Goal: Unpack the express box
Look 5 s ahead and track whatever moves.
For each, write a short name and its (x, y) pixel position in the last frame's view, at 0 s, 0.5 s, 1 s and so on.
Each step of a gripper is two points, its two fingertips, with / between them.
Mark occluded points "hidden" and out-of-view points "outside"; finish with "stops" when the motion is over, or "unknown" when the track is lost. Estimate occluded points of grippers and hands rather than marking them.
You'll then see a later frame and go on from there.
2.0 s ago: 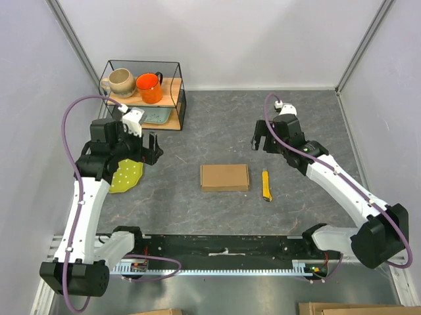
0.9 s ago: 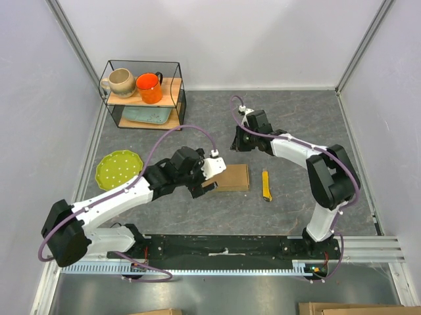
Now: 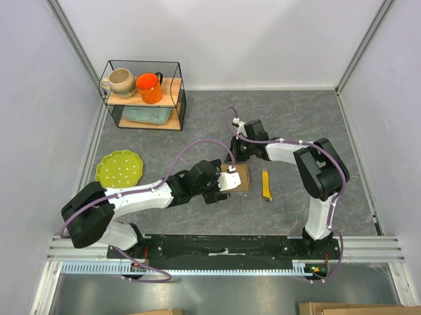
brown cardboard box: (224, 178) (224, 179) (225, 177) (221, 189) (217, 200) (218, 199) (218, 199) (219, 199) (222, 195) (221, 195) (219, 192)
robot's left gripper: (214, 170)/(220, 191) (215, 167)/(220, 187) (213, 162)/(219, 182) (216, 141)/(225, 160) (211, 159)/(216, 183) (201, 187)/(199, 211) (216, 198)/(210, 221) (220, 188)/(216, 209) (227, 171)/(226, 193) (226, 167)/(225, 189) (226, 166)/(225, 188)
robot's right gripper: (226, 161)/(226, 161) (222, 166)/(222, 166) (224, 165)/(224, 165) (219, 177)/(219, 177) (227, 174)/(227, 174) (227, 171)/(227, 171) (228, 175)/(228, 175) (223, 185)/(223, 185) (222, 184)/(222, 184) (222, 186)/(222, 186) (223, 173)/(227, 172)

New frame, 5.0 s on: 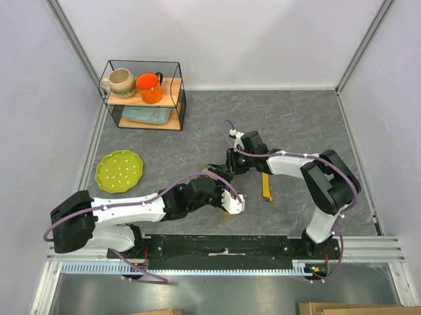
yellow utility knife: (266, 186) (266, 186) (266, 186) (266, 186) (266, 186) (262, 181) (249, 168) (230, 182) (222, 183) stops
robot's left gripper: (226, 166)/(225, 187) (229, 149)/(231, 173) (186, 134)/(198, 156) (191, 144)/(202, 165) (193, 143)/(206, 163) (195, 143)/(208, 163) (197, 147)/(207, 168) (192, 150)/(191, 176) (209, 166)/(202, 188) (214, 168)/(209, 182) (212, 171)/(209, 178)
robot's right gripper: (223, 173)/(228, 172) (229, 167)/(238, 165) (229, 165)/(241, 161) (250, 173)/(265, 172) (264, 188)/(274, 188) (263, 189)/(269, 189) (252, 178)/(256, 178) (230, 187)/(233, 186) (222, 186)/(225, 185) stops

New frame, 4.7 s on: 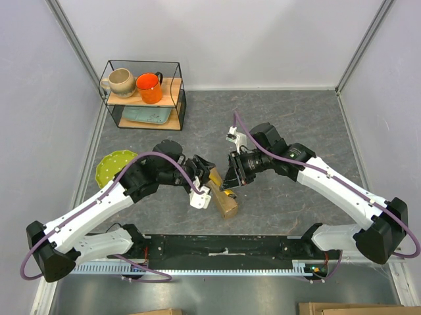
yellow utility knife: (221, 184) (221, 186) (222, 187) (222, 186) (223, 170) (221, 159) (219, 154) (220, 154) (220, 151) (219, 148) (220, 147)
robot's left gripper: (215, 166)/(211, 178) (211, 172)/(208, 179) (212, 176)/(210, 180) (209, 180)/(209, 180) (210, 179)/(210, 179) (211, 166)/(211, 166) (209, 169)/(209, 169) (211, 168)/(211, 168) (212, 168)/(212, 168) stops
robot's right gripper: (221, 188)/(224, 187) (223, 190)/(226, 189) (222, 190)/(224, 189) (221, 182)/(230, 177) (234, 164)/(245, 152) (229, 161)/(237, 147) (214, 157)/(219, 145) (208, 158)/(211, 149) (209, 157)/(210, 151) (206, 157)/(208, 149) (205, 155)/(206, 150)

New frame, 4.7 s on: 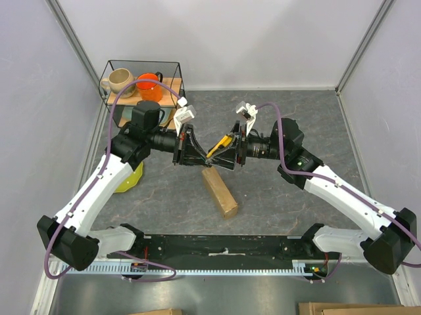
yellow utility knife: (220, 146) (220, 149) (220, 152) (230, 154) (248, 155) (263, 156) (264, 157) (263, 159) (261, 159) (258, 158) (256, 157)
robot's left gripper: (212, 164)/(212, 164) (211, 164)/(211, 164) (211, 166)/(211, 166) (203, 158)/(204, 180) (206, 163)/(195, 185) (217, 169)/(201, 186) (223, 173)/(206, 188) (219, 170)/(204, 185) (219, 172)/(204, 187) (212, 175)/(202, 190) (208, 177)/(202, 192)
robot's right gripper: (207, 160)/(209, 152) (204, 151)/(204, 149) (206, 153)/(206, 151) (225, 142)/(226, 141) (247, 144)/(249, 143) (258, 148)/(260, 147) (257, 149)/(260, 148) (256, 151)/(258, 150) (253, 152)/(256, 150) (251, 150)/(253, 149) (249, 149)/(251, 148)

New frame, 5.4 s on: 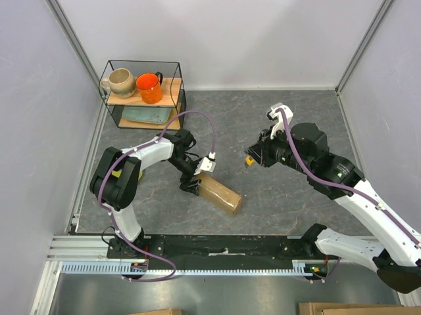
brown cardboard box: (216, 193) (218, 187) (210, 183) (209, 183) (207, 180) (206, 182) (206, 187) (208, 184) (210, 182) (211, 183) (212, 185)
yellow utility knife: (254, 156) (254, 156) (250, 165) (244, 177) (238, 180) (238, 182) (240, 184) (255, 178) (265, 172) (264, 171) (262, 168)
robot's left gripper: (205, 180)/(199, 195) (202, 176)/(199, 186) (190, 163)/(187, 175) (188, 168)/(186, 180) (191, 165)/(189, 178) (202, 163)/(201, 176) (207, 174)/(208, 187) (210, 170)/(211, 184) (209, 169)/(211, 192) (202, 160)/(207, 182) (205, 168)/(208, 189)
robot's right gripper: (247, 149)/(249, 147) (247, 149)/(249, 147) (243, 159)/(245, 158) (236, 172)/(238, 171) (230, 179)/(232, 178) (226, 178)/(228, 177) (232, 184)/(234, 183) (250, 169)/(252, 168) (261, 169)/(264, 168) (261, 168)/(264, 167) (256, 160)/(258, 159)

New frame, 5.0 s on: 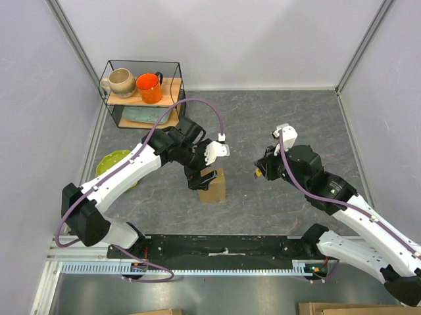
brown cardboard box: (212, 185) (212, 185) (212, 184) (212, 177) (212, 173) stops
yellow utility knife: (262, 168) (259, 167) (258, 161) (245, 159) (236, 158) (232, 158) (229, 158) stops
robot's left gripper: (205, 167)/(208, 188) (207, 169)/(209, 190) (208, 174)/(210, 186) (207, 164)/(211, 171) stops
robot's right gripper: (256, 161)/(259, 160) (253, 159)/(255, 158) (252, 155)/(254, 154) (239, 150)/(242, 149) (222, 150)/(224, 148) (222, 148)/(224, 147) (219, 149)/(222, 148) stops

